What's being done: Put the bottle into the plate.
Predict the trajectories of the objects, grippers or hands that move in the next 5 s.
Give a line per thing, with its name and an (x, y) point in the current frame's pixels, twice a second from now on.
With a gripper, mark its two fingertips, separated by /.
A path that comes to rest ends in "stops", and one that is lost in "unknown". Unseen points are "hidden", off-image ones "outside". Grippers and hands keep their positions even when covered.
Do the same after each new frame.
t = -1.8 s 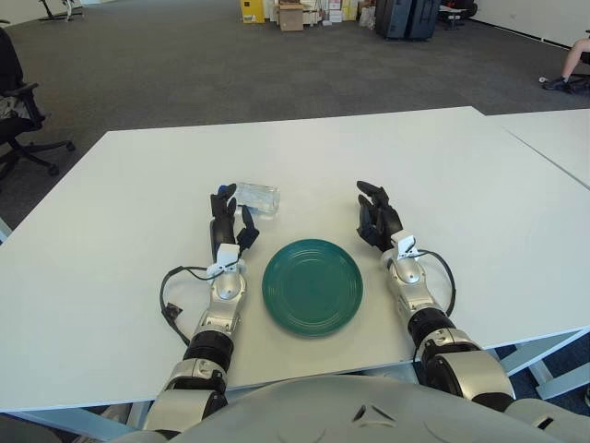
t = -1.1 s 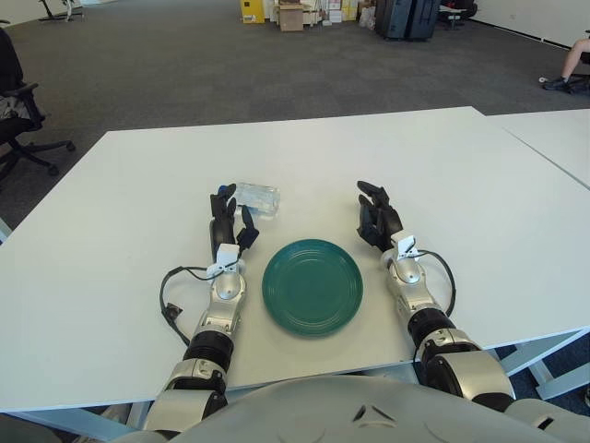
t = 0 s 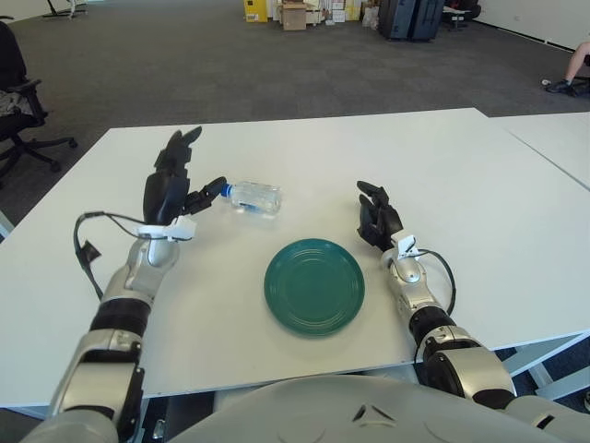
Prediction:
left gripper: (224, 179)/(200, 128) (234, 181)/(223, 124) (245, 183)/(246, 120) (248, 201)/(264, 142) (243, 206)/(270, 153) (242, 213)/(273, 163) (242, 214)/(269, 162) (242, 212)/(264, 159) (246, 215)/(262, 162) (250, 217)/(261, 165) (254, 219)/(260, 167)

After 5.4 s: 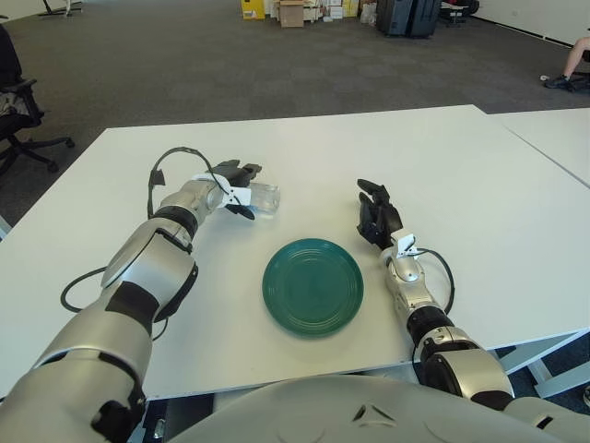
clear plastic bottle with blue cap: (253, 197) (253, 197) (253, 198) (253, 199) (250, 199) (244, 197) (241, 200) (241, 202) (241, 200) (241, 191) (239, 159)
left gripper: (254, 219)/(261, 168) (256, 222)/(270, 176) (257, 223)/(271, 179) (258, 224)/(272, 182) (255, 223)/(269, 183) (246, 219)/(261, 183) (243, 220)/(261, 186) (242, 221)/(263, 188) (244, 219)/(264, 187) (242, 209)/(261, 179) (240, 178)/(260, 145)

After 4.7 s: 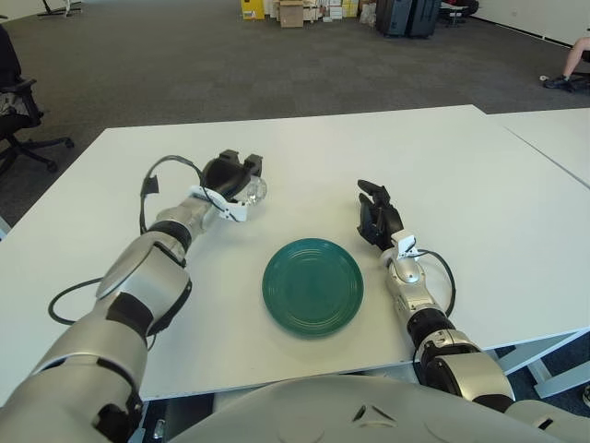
clear plastic bottle with blue cap: (240, 185) (239, 142) (261, 133) (295, 174) (310, 217) (307, 230) (302, 233) (303, 240) (304, 244) (306, 258) (297, 263)
left gripper: (240, 201)/(259, 173) (241, 162)/(260, 127) (259, 157)/(289, 122) (283, 196)/(323, 174) (293, 230)/(337, 219) (290, 242)/(336, 241) (285, 245)/(330, 248) (285, 252)/(329, 256) (287, 254)/(332, 259) (287, 271)/(333, 276) (280, 273)/(322, 283)

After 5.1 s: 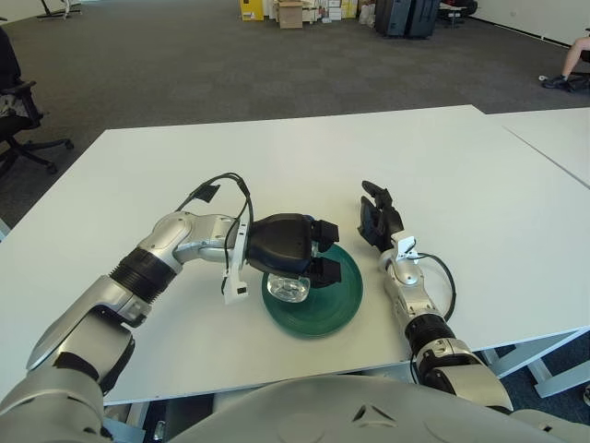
clear plastic bottle with blue cap: (295, 264) (297, 273) (297, 269) (299, 271) (315, 264) (333, 312) (356, 337) (378, 362) (392, 377) hidden hidden
round green plate: (313, 287) (313, 287) (313, 287) (313, 287) (313, 287) (317, 288) (309, 287) (301, 287) (298, 282) (302, 272) (303, 273)
left gripper: (278, 273)/(319, 283) (279, 282)/(321, 293) (279, 279)/(320, 289) (281, 281)/(322, 292) (292, 279)/(342, 280) (307, 285)/(367, 263) (307, 277)/(367, 243) (307, 269)/(368, 223) (306, 260)/(364, 204) (303, 249)/(355, 188) (301, 232)/(344, 168)
right gripper: (363, 197)/(363, 182) (364, 197)/(364, 183) (364, 197)/(364, 182) (363, 197)/(363, 182) (363, 197)/(363, 182) (363, 195)/(365, 179) (362, 192)/(368, 175) (361, 188)/(371, 172) (358, 187)/(369, 169) (352, 189)/(356, 167) (354, 191)/(357, 171)

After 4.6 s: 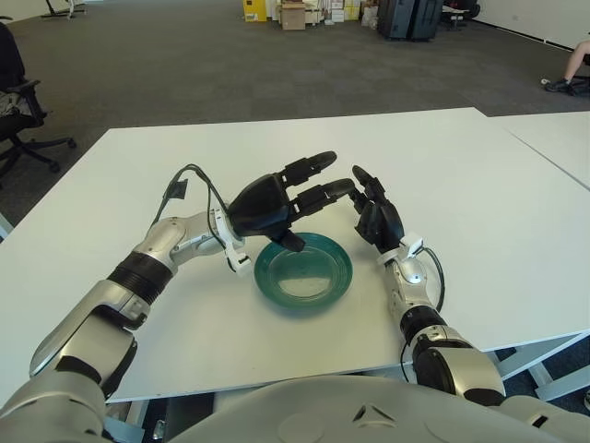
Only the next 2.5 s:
left gripper: (302, 246)/(353, 185) (301, 229)/(342, 164) (299, 211)/(331, 144) (293, 195)/(319, 127) (284, 180)/(306, 113) (276, 164)/(293, 99)
right gripper: (350, 189)/(354, 167) (355, 191)/(357, 172) (360, 193)/(361, 176) (361, 195)/(362, 179) stops

